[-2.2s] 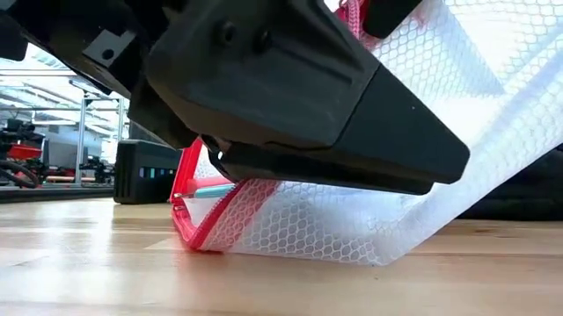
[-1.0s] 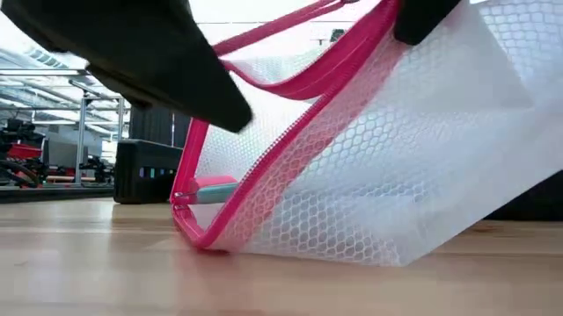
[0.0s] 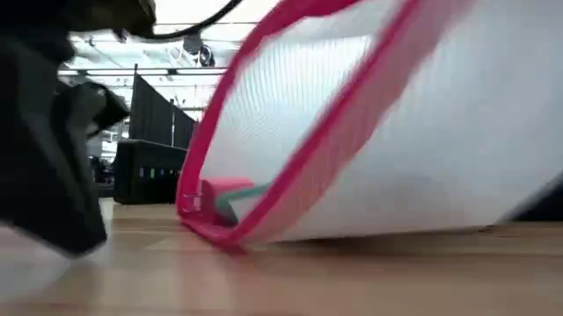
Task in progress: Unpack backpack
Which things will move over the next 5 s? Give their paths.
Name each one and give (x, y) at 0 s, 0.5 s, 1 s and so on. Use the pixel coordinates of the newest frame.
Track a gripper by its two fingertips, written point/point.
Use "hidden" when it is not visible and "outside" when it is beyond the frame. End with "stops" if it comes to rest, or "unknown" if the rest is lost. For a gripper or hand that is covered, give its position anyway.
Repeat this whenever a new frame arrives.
white mesh pouch with pink trim: (387, 114) (396, 136) (398, 142) (388, 134) (382, 129) (379, 125) (378, 123) (378, 123) (381, 127) (383, 127) (387, 123)
left gripper: (99, 241)/(79, 252) (176, 136)/(165, 144) (201, 51)/(194, 55) (280, 14)/(272, 19) (345, 4)/(334, 11) outside outside outside (444, 7)/(427, 18) (442, 11)/(426, 21) (436, 0)/(418, 8)

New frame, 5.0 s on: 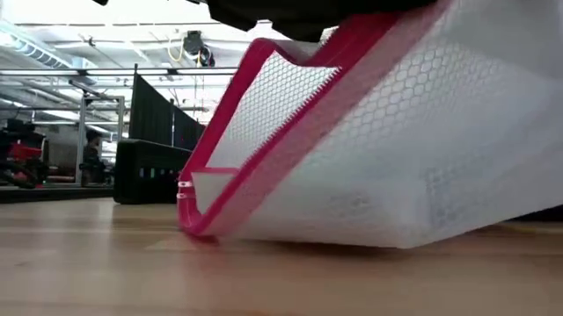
white mesh pouch with pink trim: (387, 123) (387, 116) (387, 114) (387, 114) (387, 110) (387, 110) (387, 112) (387, 112) (390, 119) (392, 127) (395, 135)
left gripper: (435, 0)/(418, 7) outside outside outside outside outside outside outside outside outside (306, 61)/(295, 47)

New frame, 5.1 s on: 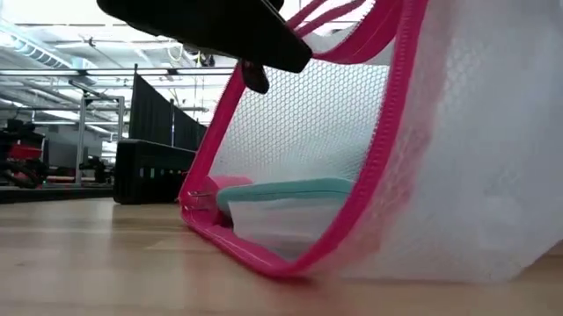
white mesh pouch with pink trim: (396, 136) (400, 142) (400, 142) (391, 121) (391, 121) (390, 117) (386, 109) (381, 104) (374, 98) (374, 98) (379, 104)
left gripper: (306, 61)/(295, 47) (310, 59)/(297, 44) (299, 73)/(290, 54) (303, 57)/(292, 42) (298, 24)/(288, 28) (296, 16)/(287, 21) (305, 34)/(296, 21) (330, 14)/(320, 5) outside outside (374, 2)/(365, 0)
right gripper: outside (475, 25)/(463, 16) (463, 48)/(451, 39) outside outside outside outside outside outside outside outside

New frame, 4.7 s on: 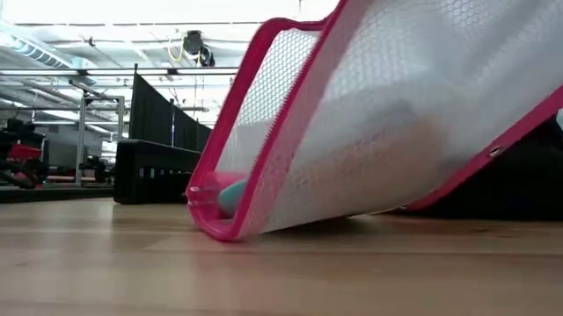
white mesh pouch with pink trim: (374, 98) (383, 107) (379, 104) (376, 100) (379, 100) (391, 105) (396, 105) (393, 100) (342, 73) (277, 41) (276, 49)
left gripper: outside (374, 2)/(365, 0) (363, 2)/(354, 0) (352, 2)/(343, 0) (310, 42)/(306, 39) (222, 144)/(231, 137) (193, 166)/(205, 159) (163, 142)/(173, 136) outside outside outside

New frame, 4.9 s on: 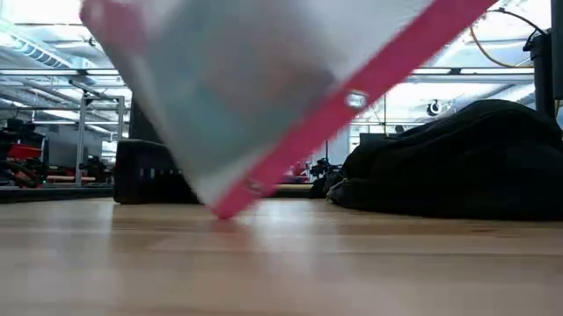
white mesh pouch with pink trim: (277, 48) (273, 53) (273, 45) (269, 45) (264, 47) (259, 48) (262, 66) (264, 84) (241, 95) (206, 102) (192, 103)

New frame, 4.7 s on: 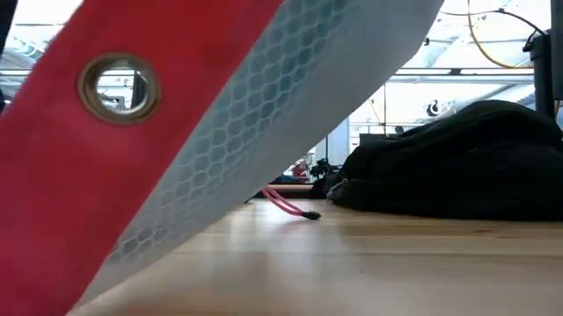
white mesh pouch with pink trim: (185, 105) (196, 101) (208, 97) (220, 92) (161, 96) (130, 101) (128, 101) (129, 101) (143, 100) (187, 90) (214, 54)
black backpack: (462, 165) (462, 165) (462, 165) (462, 165) (462, 165) (464, 165) (466, 166) (466, 167) (464, 170) (430, 141) (391, 115)
right gripper: outside outside outside outside outside (515, 117)/(546, 129) (510, 115)/(534, 127) (487, 101)/(511, 119) (490, 145)/(507, 153) outside outside

